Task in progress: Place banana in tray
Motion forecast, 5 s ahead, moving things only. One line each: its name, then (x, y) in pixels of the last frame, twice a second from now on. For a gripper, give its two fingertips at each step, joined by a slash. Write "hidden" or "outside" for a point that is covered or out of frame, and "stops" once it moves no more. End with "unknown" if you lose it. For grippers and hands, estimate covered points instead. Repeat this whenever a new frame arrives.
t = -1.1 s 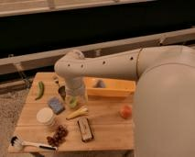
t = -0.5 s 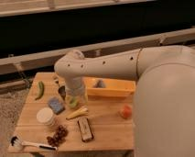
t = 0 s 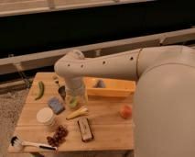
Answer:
robot's right gripper: (68, 103)/(87, 101) (68, 103)/(87, 101) (68, 103)/(87, 101) (68, 103)/(87, 101) (71, 106)/(88, 105) (74, 105)/(90, 107) (74, 108)/(90, 110) (74, 109)/(90, 111) (73, 111)/(89, 113) (76, 113)/(85, 114) (80, 108)/(81, 108)

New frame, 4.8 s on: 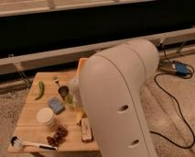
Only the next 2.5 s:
yellow banana: (81, 114) (80, 107) (83, 94) (89, 78) (89, 71) (88, 71)
robot's right gripper: (80, 111)/(82, 111) (79, 103)/(80, 103) (80, 91)/(82, 91) (86, 75)/(87, 75) (84, 67)/(92, 68) (82, 67)/(96, 68)

